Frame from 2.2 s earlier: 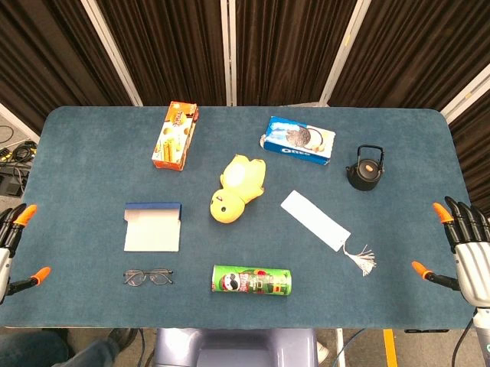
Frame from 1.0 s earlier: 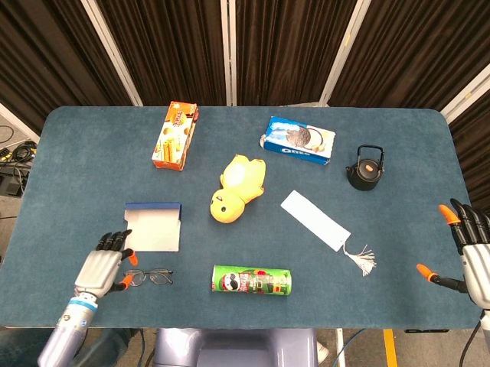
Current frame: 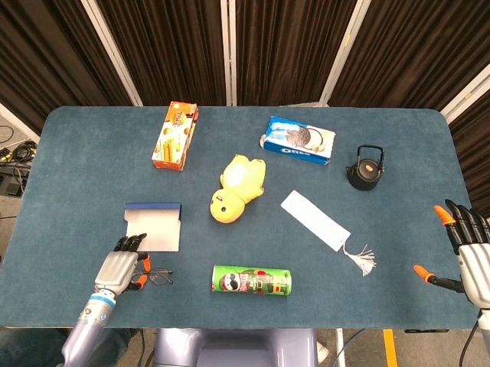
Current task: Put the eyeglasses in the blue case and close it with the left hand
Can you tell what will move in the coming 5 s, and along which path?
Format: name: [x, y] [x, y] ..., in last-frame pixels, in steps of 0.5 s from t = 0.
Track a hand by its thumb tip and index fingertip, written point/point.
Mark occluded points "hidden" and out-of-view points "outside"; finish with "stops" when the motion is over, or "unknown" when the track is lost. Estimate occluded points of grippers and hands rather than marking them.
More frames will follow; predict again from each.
thin-framed eyeglasses: [149, 277] [149, 277] [147, 277] [147, 253] [151, 230] [155, 221] [156, 218] stops
left robot hand: [145, 277]/[148, 270] [147, 276]/[148, 271] [145, 274]/[146, 272] [145, 252]/[145, 250] [149, 229]/[149, 227] [152, 221]/[154, 208] [152, 221]/[156, 189] [153, 227]/[155, 178] [155, 221]/[156, 172] [156, 215]/[157, 165] [148, 223]/[152, 177]

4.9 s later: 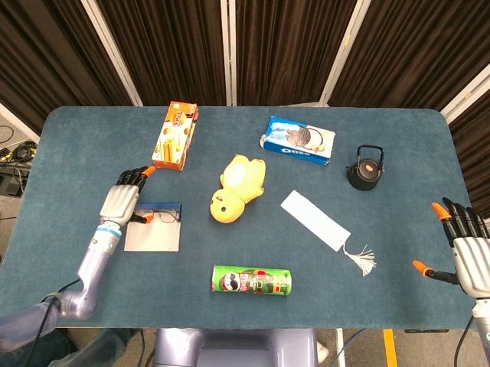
thin-framed eyeglasses: [156, 216] [156, 216] [156, 216] [156, 216] [156, 216] [157, 212] [158, 205] [159, 201] [158, 201] [156, 209] [147, 223]
blue glasses case: [152, 227] [152, 227] [152, 227] [152, 227] [152, 226] [153, 222] [154, 214] [155, 207] [156, 204] [153, 212] [144, 223]
left robot hand: [152, 216]/[155, 167] [132, 252]/[140, 218] [142, 255]/[149, 233] [149, 253]/[155, 234] [151, 253]/[158, 234] [151, 247]/[157, 232] [149, 238]/[155, 229] [149, 229]/[154, 220] [145, 221]/[150, 215] [139, 227]/[141, 224] [124, 232]/[127, 229]

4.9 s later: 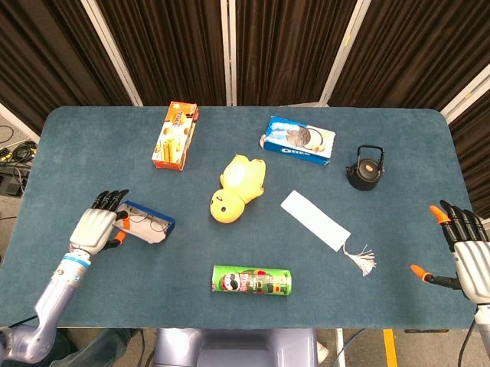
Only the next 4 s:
thin-framed eyeglasses: [148, 220] [142, 232] hidden hidden hidden hidden hidden hidden hidden
blue glasses case: [145, 222] [142, 229] [144, 231] [144, 231] stops
left robot hand: [124, 232]/[127, 229] [126, 234]/[129, 232] [134, 229]/[140, 216] [132, 234]/[139, 183] [135, 245]/[148, 207] [141, 244]/[146, 222] [140, 244]/[143, 223] [135, 241]/[141, 207] [127, 235]/[136, 182]

